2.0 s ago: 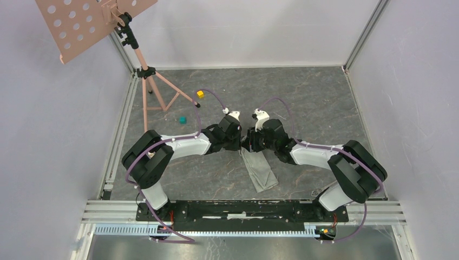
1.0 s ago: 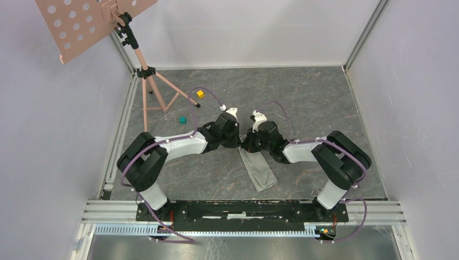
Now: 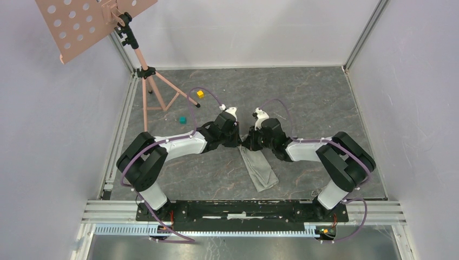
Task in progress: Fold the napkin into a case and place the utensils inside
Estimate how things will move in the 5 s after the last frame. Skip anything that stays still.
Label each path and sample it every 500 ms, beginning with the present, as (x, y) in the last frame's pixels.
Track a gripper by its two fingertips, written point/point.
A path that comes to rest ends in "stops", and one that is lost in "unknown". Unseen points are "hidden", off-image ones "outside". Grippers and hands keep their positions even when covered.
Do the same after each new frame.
robot's left gripper: (242, 142)/(242, 142) (238, 147)/(238, 147) (239, 146)/(239, 146) (239, 144)/(239, 144) (237, 144)/(237, 144) (235, 145)/(235, 145) (236, 145)/(236, 145) (237, 141)/(237, 141) (232, 145)/(236, 145) (221, 148)/(228, 146) (230, 149)/(232, 148)
robot's right gripper: (243, 144)/(243, 144) (240, 145)/(245, 144) (241, 144)/(244, 143) (241, 145)/(241, 145) (236, 146)/(236, 146) (238, 145)/(243, 143) (238, 142)/(239, 142) (236, 147)/(236, 147) stops

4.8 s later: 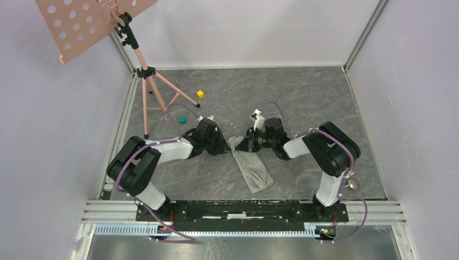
robot's left gripper: (227, 151)/(230, 150) (226, 151)/(229, 150) (227, 151)/(230, 150) (226, 150)/(231, 148) (233, 142)/(235, 142) (230, 139)/(236, 137) (227, 149)/(232, 148) (226, 151)/(235, 148) (238, 167)/(242, 165) (242, 164)/(244, 163) (243, 164)/(243, 164)
robot's right gripper: (236, 148)/(236, 148) (236, 145)/(239, 145) (237, 145)/(237, 145) (236, 145)/(238, 145) (235, 147)/(235, 147) (241, 145)/(243, 144) (237, 146)/(238, 146) (240, 147)/(247, 142) (247, 158)/(251, 153) (246, 162)/(251, 156) (249, 159)/(249, 159)

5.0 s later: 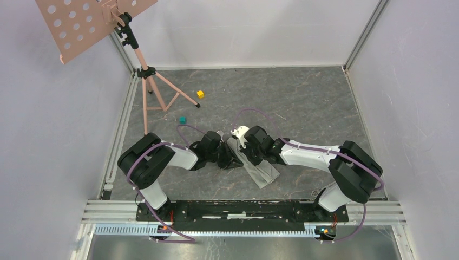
grey cloth napkin: (255, 162) (253, 162) (252, 162) (253, 162) (254, 162) (254, 161) (250, 162) (232, 174) (237, 175) (243, 168) (243, 163)
robot's left gripper: (243, 164)/(243, 164) (244, 164)/(244, 164) (233, 163)/(236, 160) (236, 140)/(236, 140) (237, 143)/(237, 143) (236, 143)/(236, 143) (231, 143)/(236, 139) (202, 131)/(213, 127) (205, 143)/(216, 139) (221, 154)/(229, 149) (223, 150)/(230, 146)
robot's right gripper: (249, 159)/(249, 159) (244, 160)/(244, 160) (245, 161)/(245, 161) (245, 161)/(245, 161) (245, 164)/(247, 162) (243, 169)/(250, 161) (247, 162)/(247, 162) (227, 176)/(227, 176) (242, 169)/(242, 169) (247, 148)/(252, 144) (260, 174)/(263, 172)

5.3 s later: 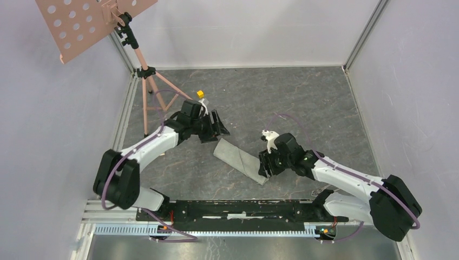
grey cloth napkin: (242, 161) (240, 162) (228, 156) stops
metal spoon: (337, 188) (337, 188) (337, 188) (337, 188) (336, 187) (334, 184) (326, 169) (308, 152) (309, 153) (305, 158) (293, 140)
metal fork: hidden hidden hidden hidden hidden (331, 181) (325, 172) (313, 160) stops
robot's left gripper: (218, 139)/(229, 134) (212, 144)/(224, 140) (205, 142)/(219, 138) (207, 143)/(221, 141) (209, 145)/(221, 144) (209, 144)/(221, 143) (210, 144)/(222, 142) (210, 145)/(221, 144) (210, 145)/(222, 144) (211, 146)/(222, 144) (247, 155)/(258, 154)
robot's right gripper: (259, 173)/(267, 168) (261, 180)/(267, 177) (236, 171)/(250, 165) (304, 152)/(322, 159) (329, 170)/(343, 183) (325, 176)/(334, 185) (320, 162)/(323, 164) (302, 153)/(315, 157) (305, 151)/(312, 154) (311, 150)/(311, 150) (290, 138)/(290, 138)

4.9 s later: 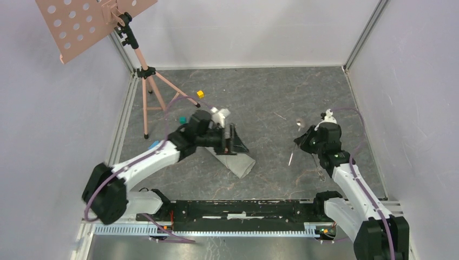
metal spoon: (296, 141) (273, 131) (259, 137) (244, 143) (232, 149) (237, 152) (241, 155) (242, 154) (241, 156) (237, 153) (230, 149)
robot's left gripper: (238, 153)/(249, 152) (268, 151)/(276, 150) (268, 151)/(268, 151) (210, 136)/(210, 136) (211, 143)/(211, 143) (214, 144)/(214, 144) (195, 127)/(212, 140) (201, 137)/(212, 136) (202, 143)/(209, 142) (202, 147)/(207, 146) (202, 148)/(207, 147)
robot's right gripper: (295, 140)/(295, 140) (273, 131)/(273, 131) (265, 133)/(266, 133) (262, 124)/(277, 118) (251, 137)/(263, 134) (252, 157)/(252, 157) (260, 164)/(260, 164) (265, 165)/(265, 165) (264, 169)/(264, 169) (258, 164)/(258, 164) (250, 162)/(250, 162)

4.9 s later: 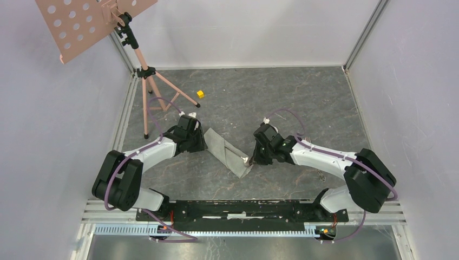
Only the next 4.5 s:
metal fork: (315, 159) (315, 159) (315, 159) (315, 159) (315, 159) (314, 160) (302, 155) (275, 144) (263, 140) (250, 148)
robot's left gripper: (202, 148)/(207, 147) (202, 149)/(206, 148) (202, 150)/(207, 149) (200, 144)/(206, 143) (208, 141)/(219, 140) (211, 145)/(221, 146) (219, 150)/(229, 153) (254, 159)/(267, 165) (261, 157)/(261, 157) (237, 164)/(237, 164)
robot's right gripper: (251, 162)/(251, 162) (246, 161)/(246, 161) (244, 161)/(244, 161) (243, 156)/(260, 156) (303, 147)/(320, 146) (307, 159)/(316, 159) (307, 159)/(307, 159) (273, 146)/(273, 146) (263, 144)/(263, 144) (266, 138)/(278, 124)

